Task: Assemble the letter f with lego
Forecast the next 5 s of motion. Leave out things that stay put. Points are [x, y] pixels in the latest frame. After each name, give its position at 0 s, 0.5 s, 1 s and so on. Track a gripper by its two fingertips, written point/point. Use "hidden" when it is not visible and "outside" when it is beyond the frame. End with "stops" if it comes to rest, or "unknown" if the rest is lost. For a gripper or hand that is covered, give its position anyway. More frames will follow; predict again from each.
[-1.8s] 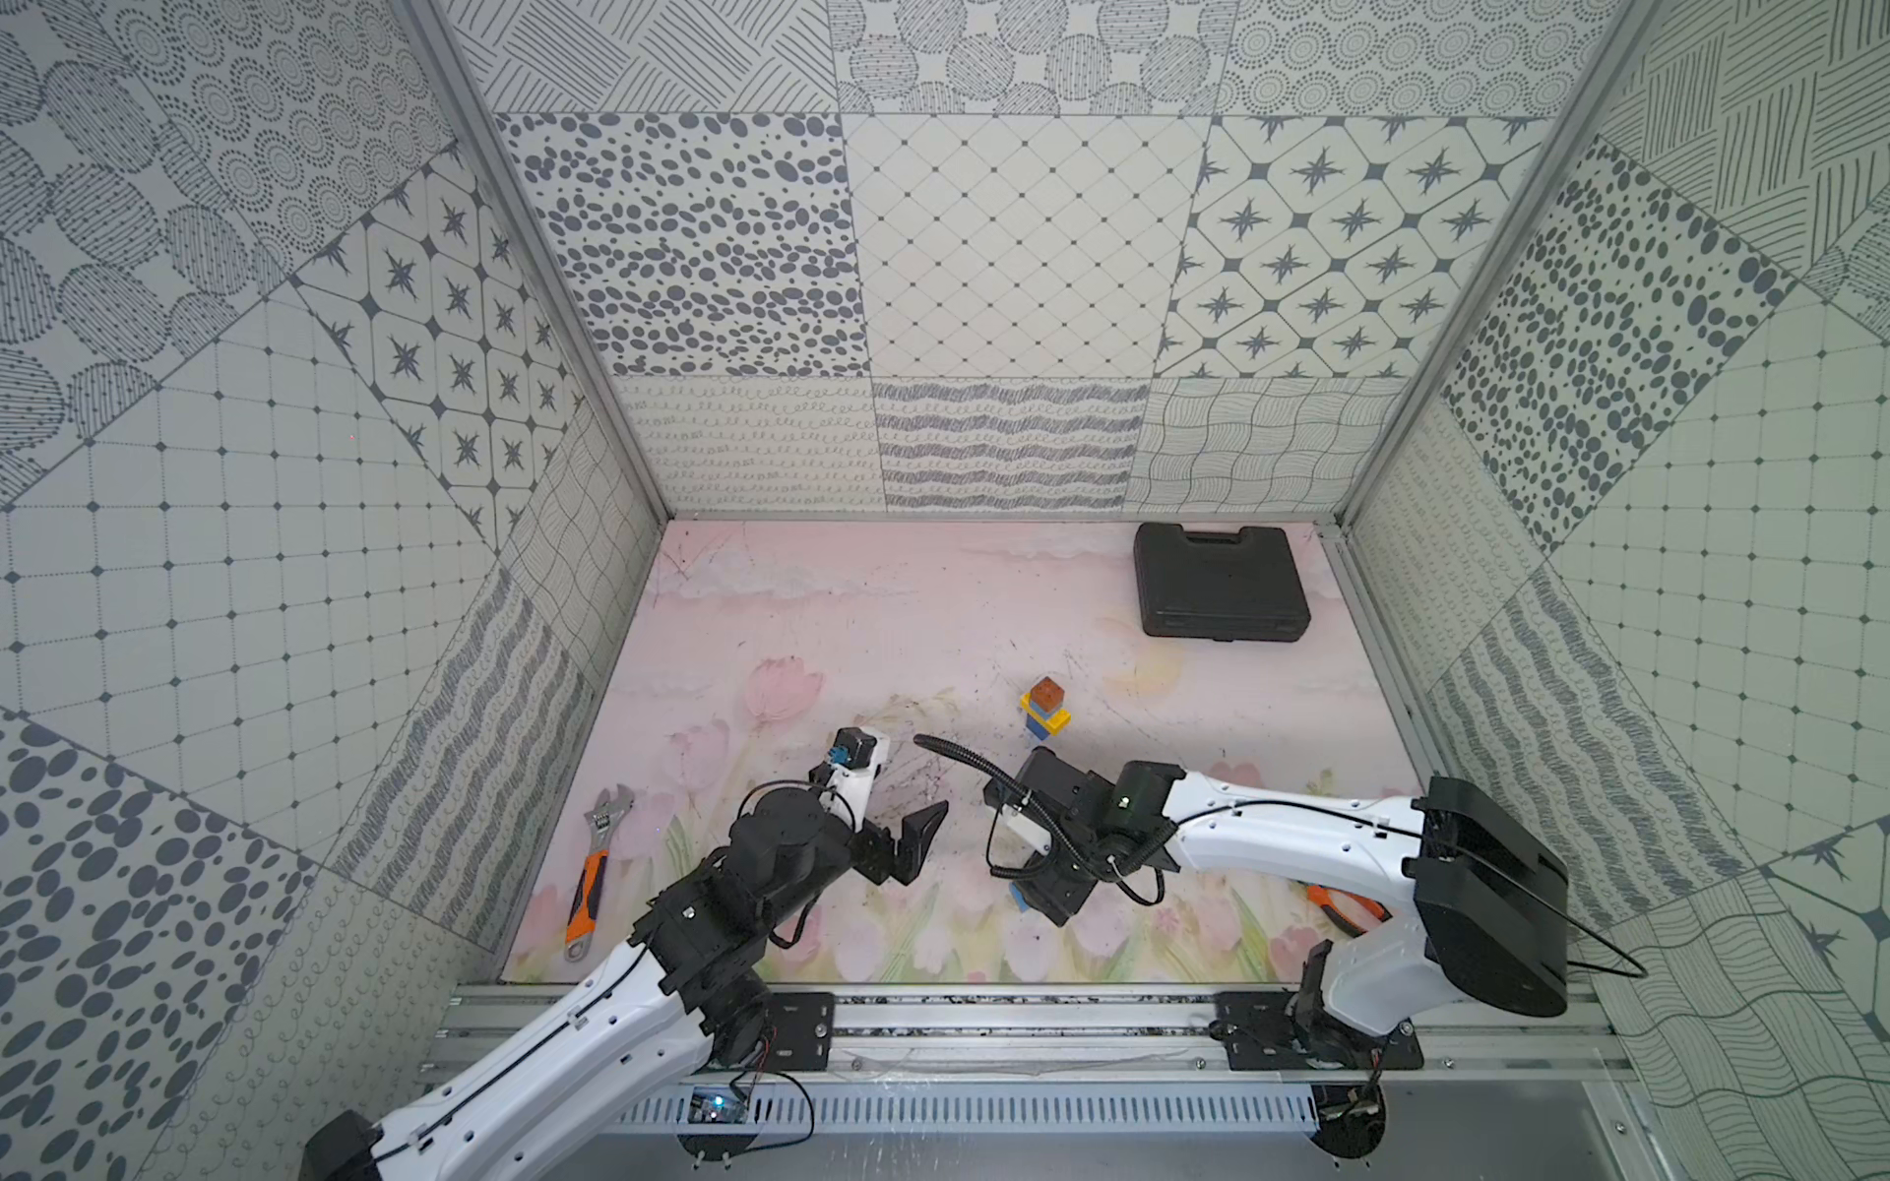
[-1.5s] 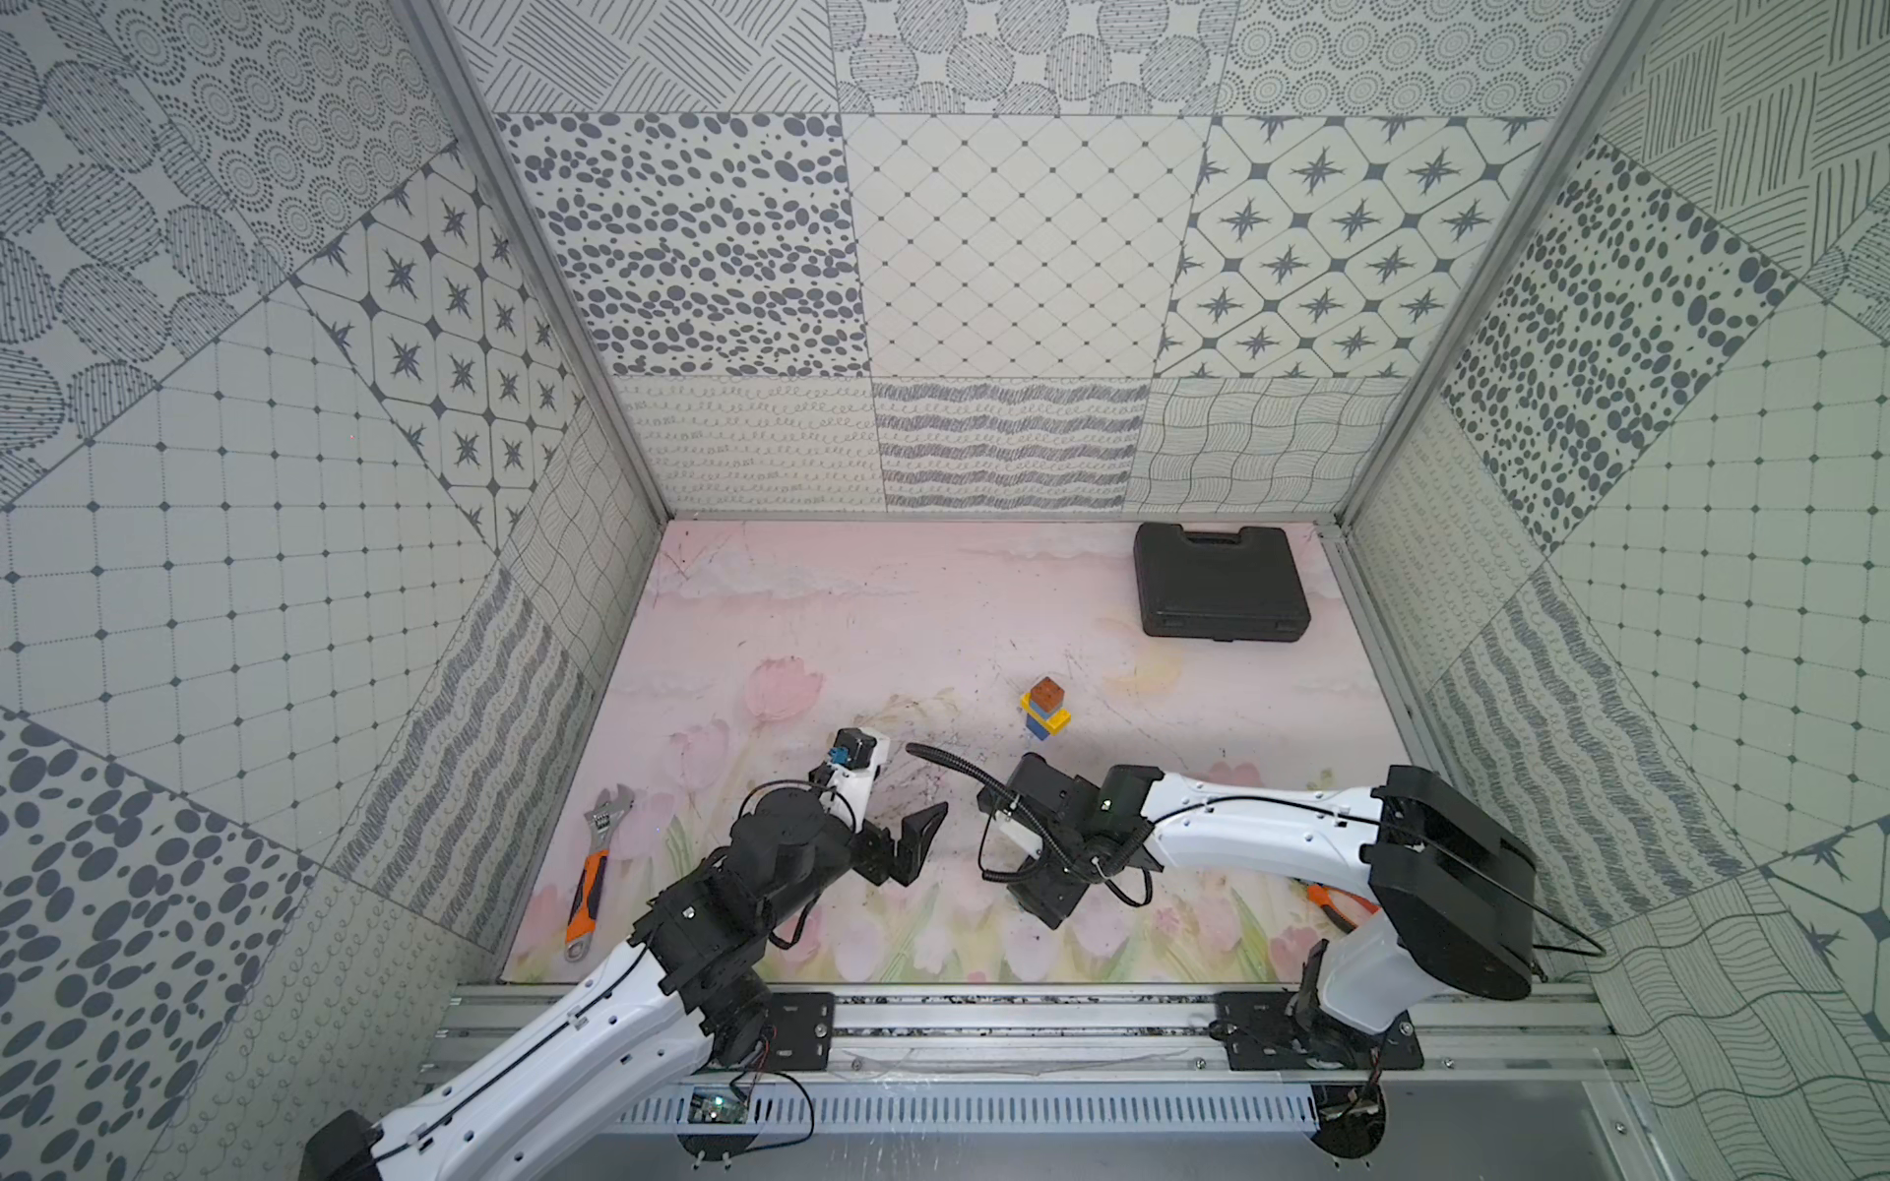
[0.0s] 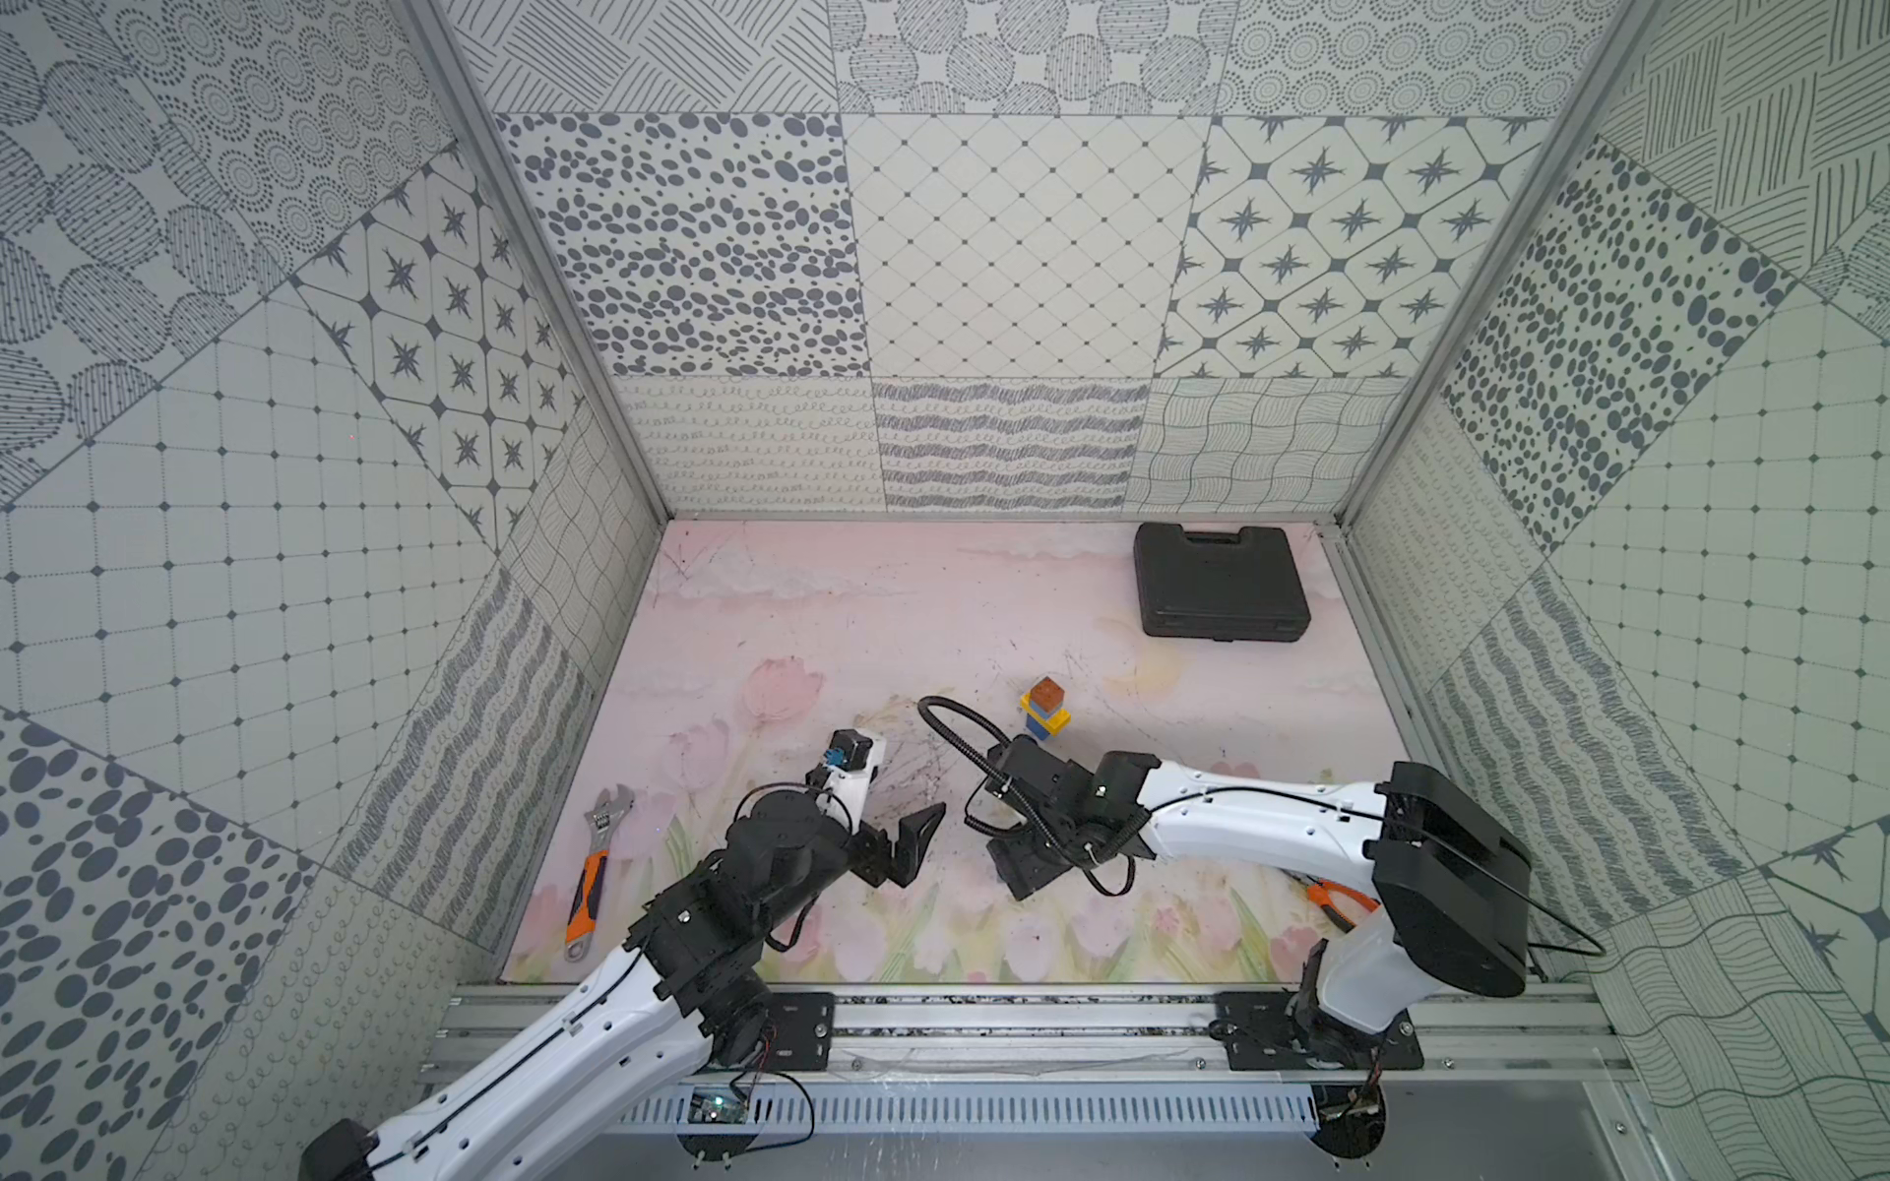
light blue lego brick: hidden hidden hidden hidden hidden [1037, 868] [1053, 738] [1074, 696] stops
robot's right gripper: [1001, 871]/[1052, 837] [1004, 886]/[1045, 841] [1005, 883]/[1035, 847] [1009, 870]/[1037, 847] [1002, 864]/[1028, 844] [1011, 856]/[1030, 841] [1022, 713]/[1042, 701] [1046, 679]/[1065, 666] [1046, 685]/[1063, 672] stops

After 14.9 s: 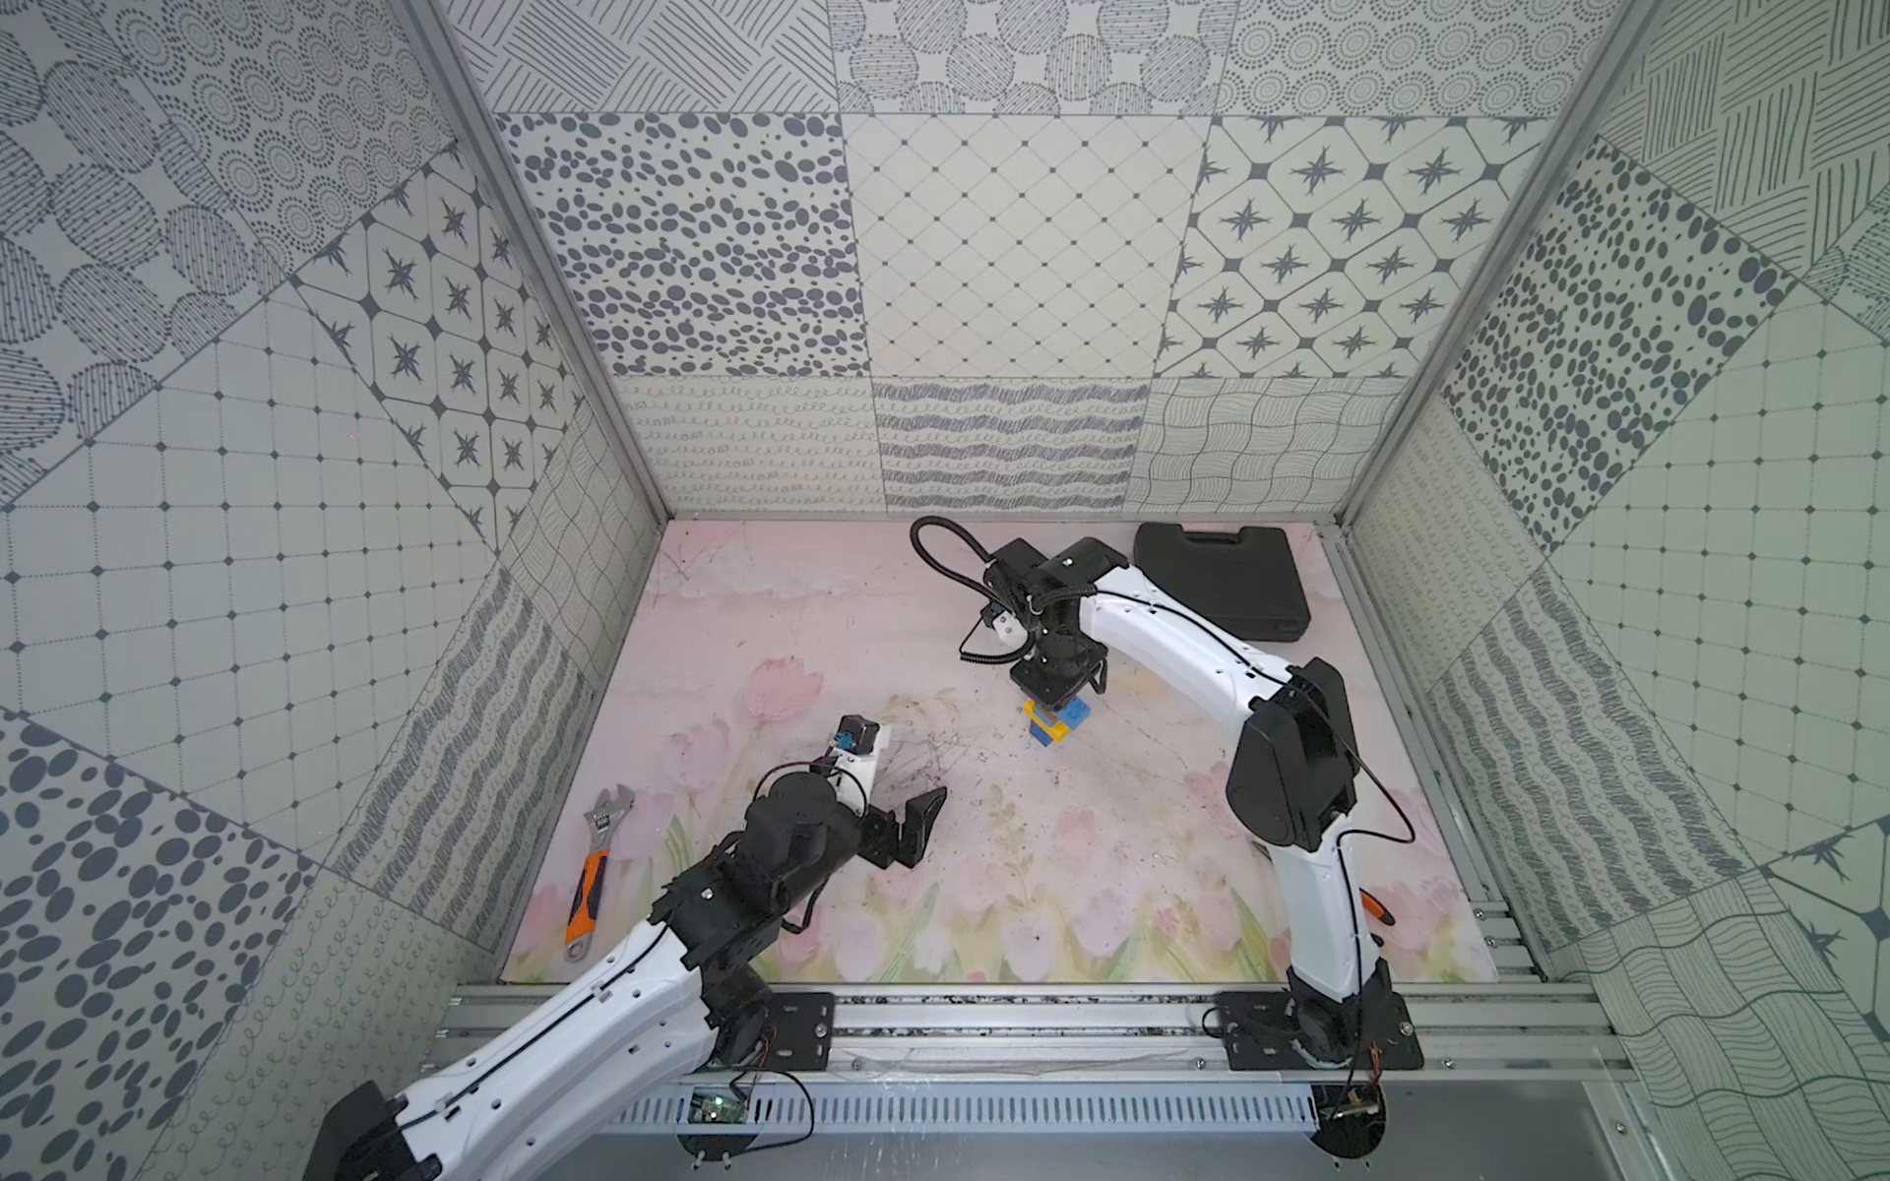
light blue lego brick: [1069, 709] [1069, 709] [1069, 709] [1069, 709] [1069, 709] [1069, 706] [1068, 697] [1054, 699] [1040, 701] stops
blue, yellow and brown lego stack: [1045, 715] [1045, 715] [1045, 715] [1045, 715] [1045, 715] [1045, 712] [1041, 706] [1022, 713] [1002, 720] stops
robot's left gripper: [877, 759]/[943, 792] [877, 759]/[943, 792] [877, 759]/[943, 792] [876, 759]/[943, 791] [877, 760]/[943, 792] [876, 760]/[943, 792] [876, 759]/[943, 791] [874, 754]/[941, 786] [880, 748]/[948, 779] [903, 735]/[970, 765] [906, 735]/[972, 763]
robot's right gripper: [1050, 707]/[1067, 691] [1048, 706]/[1065, 689] [1052, 726]/[1075, 704] [1046, 710]/[1075, 686] [1044, 716]/[1071, 696] [1045, 709]/[1067, 692] [1043, 690]/[1061, 678] [1017, 691]/[1028, 681] [1009, 712]/[1016, 707] stops

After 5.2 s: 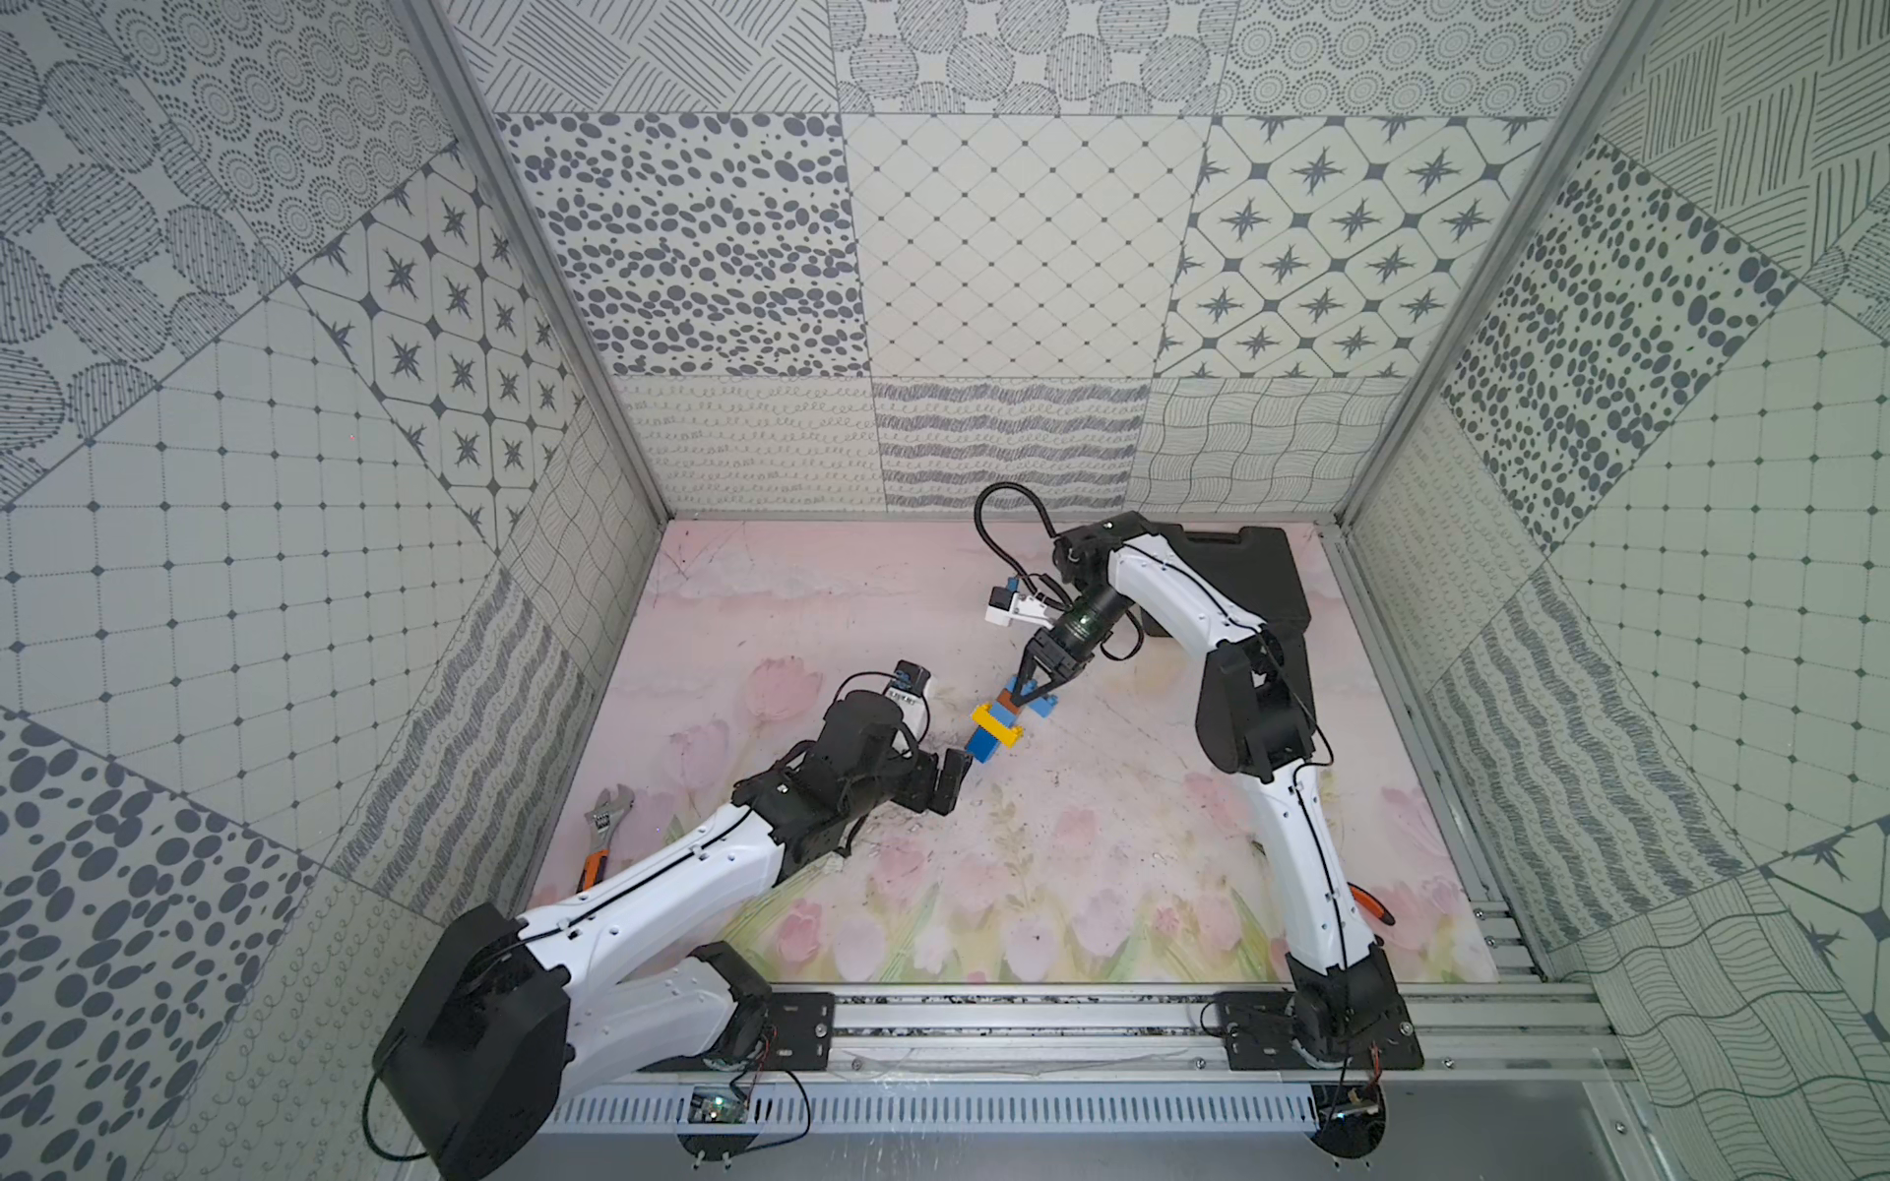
light blue lego brick: [1036, 700] [1031, 706] [1024, 713] [1018, 719] [1012, 724] [1009, 727] [1007, 729] [1006, 730] [1002, 732] stops
robot's left gripper: [904, 732]/[971, 760] [895, 732]/[963, 760] [876, 741]/[945, 767] stops
robot's right gripper: [1014, 703]/[1021, 699] [1008, 708]/[1020, 697] [999, 716]/[1015, 702] [992, 733]/[1009, 716] [986, 732]/[1007, 711] [977, 723]/[998, 701] [976, 718]/[995, 698] [977, 722]/[996, 702] [975, 726]/[990, 709] stops

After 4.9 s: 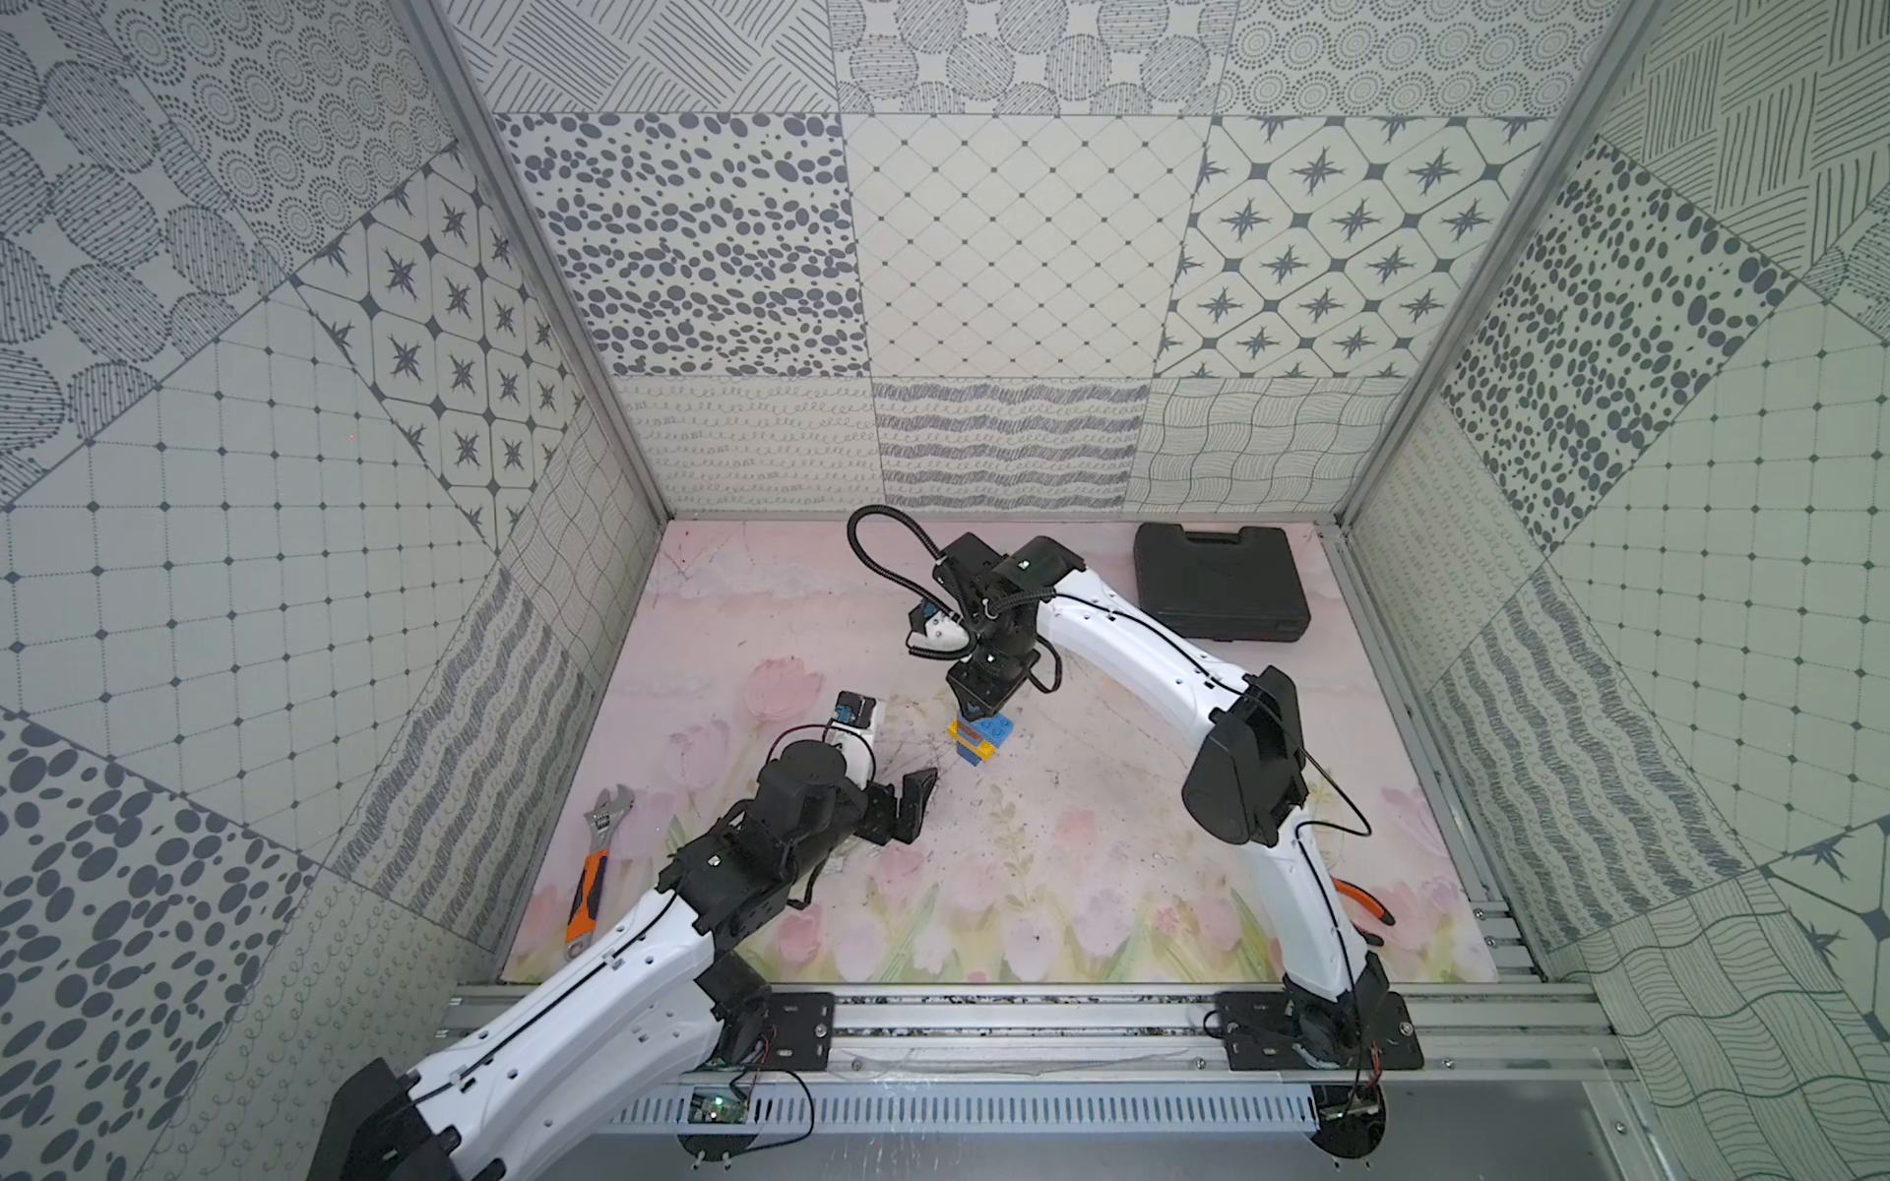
light blue lego brick: [992, 726] [990, 724] [989, 723] [995, 721] [1006, 712] [1002, 717] [1020, 687] [1013, 704] stops
robot's right gripper: [968, 716]/[981, 702] [967, 716]/[981, 702] [969, 715]/[983, 702] [968, 716]/[985, 700] [977, 725]/[996, 707] [975, 722]/[989, 709] [992, 689]/[1003, 679] [989, 713]/[998, 708] [994, 711]/[1007, 708] [1002, 692]/[1020, 689] [1038, 692]/[1050, 690]

